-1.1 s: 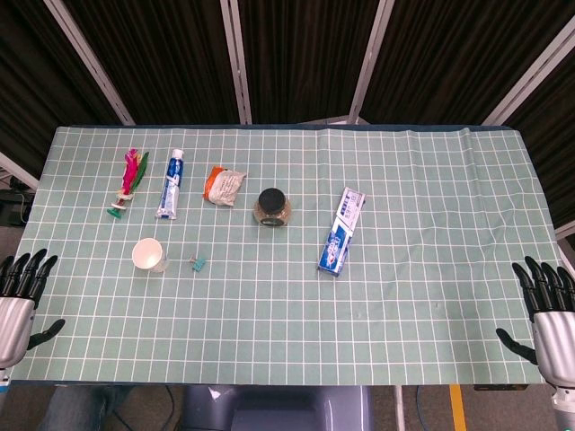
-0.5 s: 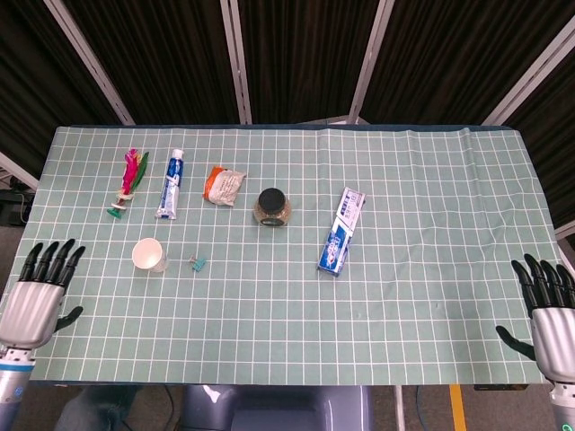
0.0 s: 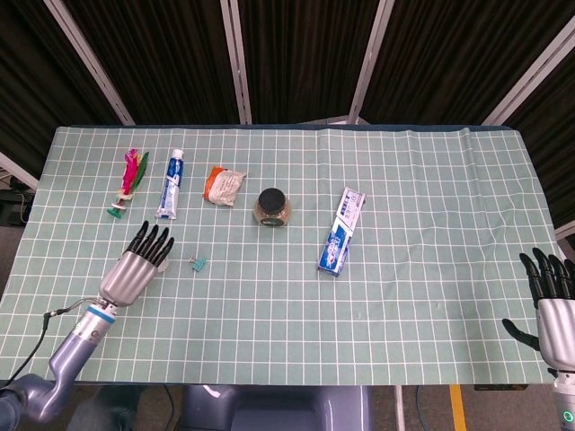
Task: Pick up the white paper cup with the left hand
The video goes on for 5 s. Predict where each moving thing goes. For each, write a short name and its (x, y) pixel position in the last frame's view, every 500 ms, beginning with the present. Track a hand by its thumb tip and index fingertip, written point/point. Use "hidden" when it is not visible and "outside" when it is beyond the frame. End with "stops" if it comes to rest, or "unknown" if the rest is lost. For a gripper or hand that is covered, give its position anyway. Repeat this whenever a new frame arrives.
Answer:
white paper cup: (149, 256) (149, 256) (152, 260) (164, 289) (170, 278) (172, 268) (169, 269) (170, 272) (181, 268) (187, 254) (191, 254)
left hand: (162, 268)/(172, 239) (162, 268)/(177, 251) (153, 272)/(164, 248) (159, 302)/(165, 274) (158, 305)/(177, 254) (179, 292)/(200, 264) (185, 289)/(207, 272) (179, 290)/(197, 272) (184, 283)/(192, 257) (186, 261)/(182, 237) (190, 258)/(183, 235)

